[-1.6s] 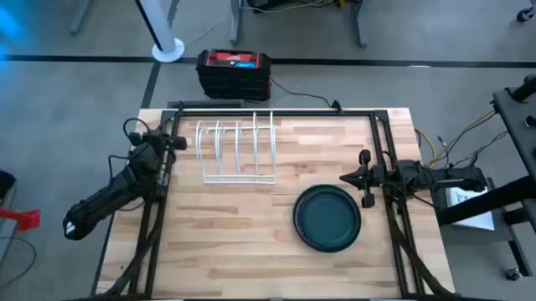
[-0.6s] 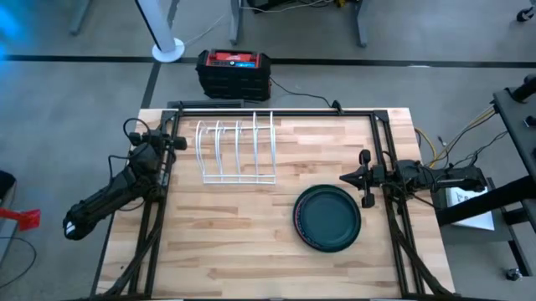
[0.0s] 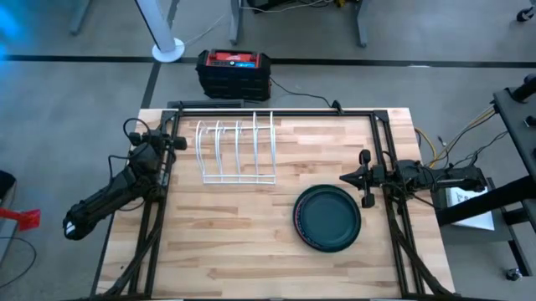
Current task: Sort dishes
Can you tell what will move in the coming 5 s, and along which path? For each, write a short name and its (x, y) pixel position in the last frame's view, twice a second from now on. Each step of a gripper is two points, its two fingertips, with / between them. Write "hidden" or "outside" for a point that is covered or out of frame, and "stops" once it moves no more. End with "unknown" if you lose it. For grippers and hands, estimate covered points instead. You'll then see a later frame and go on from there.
robot's left gripper: (164, 122)/(164, 122) (164, 122)/(164, 122) (164, 122)/(164, 122) (164, 122)/(164, 122) (164, 122)/(164, 122) (164, 121)/(164, 121) (159, 112)/(159, 112) (182, 126)/(182, 126) (201, 136)/(201, 136) (202, 148)/(202, 148) (228, 154)/(228, 154)

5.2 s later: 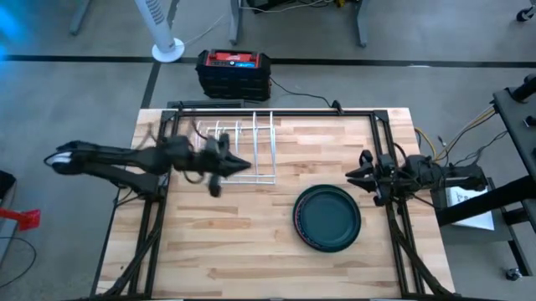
robot's left gripper: (252, 166)/(252, 166) (288, 192)/(288, 192) (298, 196)/(298, 196) (296, 199)/(296, 199) (298, 201)/(298, 201) (297, 203)/(297, 203) (299, 207)/(299, 207) (296, 215)/(302, 219) (293, 213)/(301, 215) (295, 217)/(303, 219) (296, 217)/(304, 219)
robot's right gripper: (347, 180)/(346, 176) (343, 179)/(343, 179) (346, 195)/(346, 195) (350, 207)/(350, 207) (346, 211)/(346, 211) (340, 214)/(340, 214) (339, 213)/(339, 213) (338, 211)/(338, 211) (337, 208)/(337, 208) (334, 206)/(334, 206) (331, 207)/(331, 207)

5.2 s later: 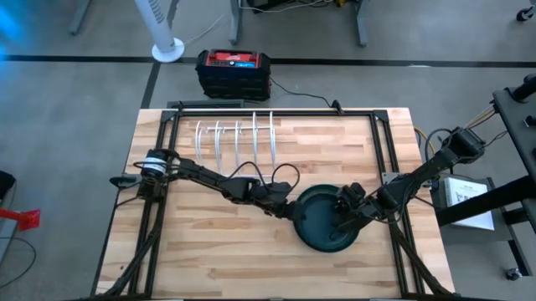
dark teal plate: (327, 221) (325, 219) (325, 217) (325, 217) (325, 218) (325, 215) (306, 182) (269, 149) (243, 131) (233, 131) (223, 128)
robot's left gripper: (298, 216)/(306, 218) (301, 214)/(309, 216) (305, 207)/(312, 208) (306, 208)/(313, 209) (309, 209)/(309, 209) (303, 201)/(303, 201) (279, 171)/(279, 171) (237, 135)/(237, 135) (216, 121)/(216, 121) (209, 116)/(209, 116) (214, 140)/(214, 140)
robot's right gripper: (330, 207)/(330, 207) (328, 205)/(328, 205) (324, 202)/(324, 202) (324, 200)/(324, 200) (323, 200)/(323, 200) (323, 202)/(323, 202) (331, 184)/(331, 184) (329, 184)/(329, 184) (328, 184)/(328, 184) (328, 184)/(328, 184) (327, 173)/(327, 173)

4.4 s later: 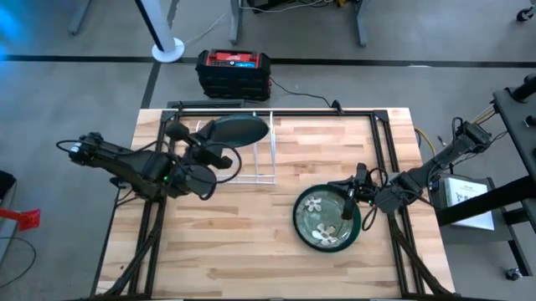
dark teal plate: (234, 131) (225, 129) (215, 126) (206, 122) (199, 110) (192, 99) (193, 100) (195, 105) stops
robot's left gripper: (214, 120)/(214, 120) (200, 125)/(200, 125) (203, 135)/(203, 135) (174, 111)/(174, 111) (162, 106)/(162, 106) (163, 99)/(163, 99) (175, 80)/(175, 80) (170, 86)/(170, 86) (167, 92)/(167, 92) (171, 91)/(171, 91) (174, 92)/(174, 92)
robot's right gripper: (328, 184)/(328, 184) (328, 177)/(328, 177) (324, 171)/(324, 171) (322, 161)/(322, 161) (319, 162)/(319, 162) (319, 157)/(319, 157) (308, 147)/(308, 147) (291, 138)/(291, 138) (295, 136)/(295, 136) stops

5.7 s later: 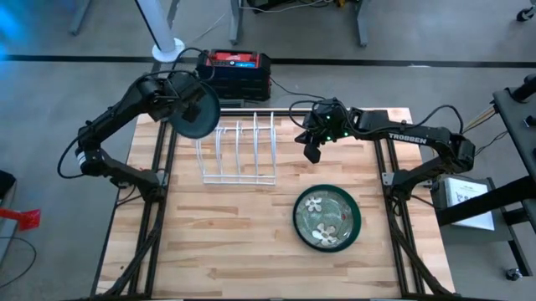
dark teal plate: (194, 110) (198, 111) (204, 123) (213, 141) (216, 151) stops
robot's left gripper: (175, 96)/(175, 96) (180, 95)/(181, 96) (186, 102)/(188, 104) (189, 106)/(193, 108) (192, 108)/(195, 111) (197, 116)/(200, 118) (213, 143)/(215, 145) (203, 162)/(203, 162) (202, 164)/(202, 164) (206, 161)/(206, 161) (202, 157)/(202, 157)
robot's right gripper: (295, 141)/(295, 141) (295, 141)/(295, 141) (295, 141)/(295, 141) (295, 141)/(295, 141) (295, 141)/(295, 141) (295, 141)/(295, 141) (297, 144)/(297, 144) (300, 148)/(300, 148) (307, 147)/(307, 147) (310, 148)/(310, 148) (313, 149)/(313, 149)

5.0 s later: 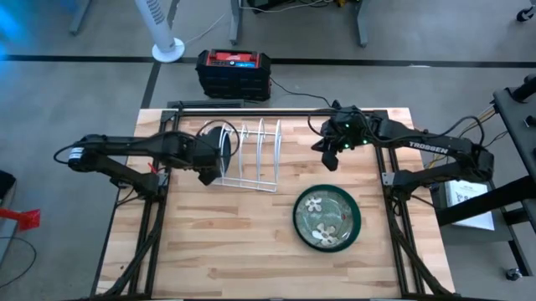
green floral plate: (325, 218) (325, 218) (325, 218) (325, 218) (325, 218) (326, 218) (326, 217) (325, 217) (325, 216) (328, 212) (330, 208)
robot's left gripper: (202, 158)/(202, 158) (237, 156)/(237, 156) (266, 179)/(266, 179) (288, 202)/(288, 202) (298, 218)/(298, 218) (301, 218)/(301, 218) (301, 213)/(301, 213) (302, 209)/(302, 209) (310, 210)/(310, 210) (311, 187)/(312, 190) (311, 186)/(314, 195)
robot's right gripper: (312, 149)/(312, 149) (333, 172)/(333, 172) (342, 187)/(342, 187) (342, 196)/(344, 193) (341, 204)/(344, 198) (341, 206)/(344, 200) (337, 203)/(340, 197) (334, 196)/(334, 196) (335, 193)/(335, 193) (338, 188)/(338, 188) (340, 184)/(340, 184)

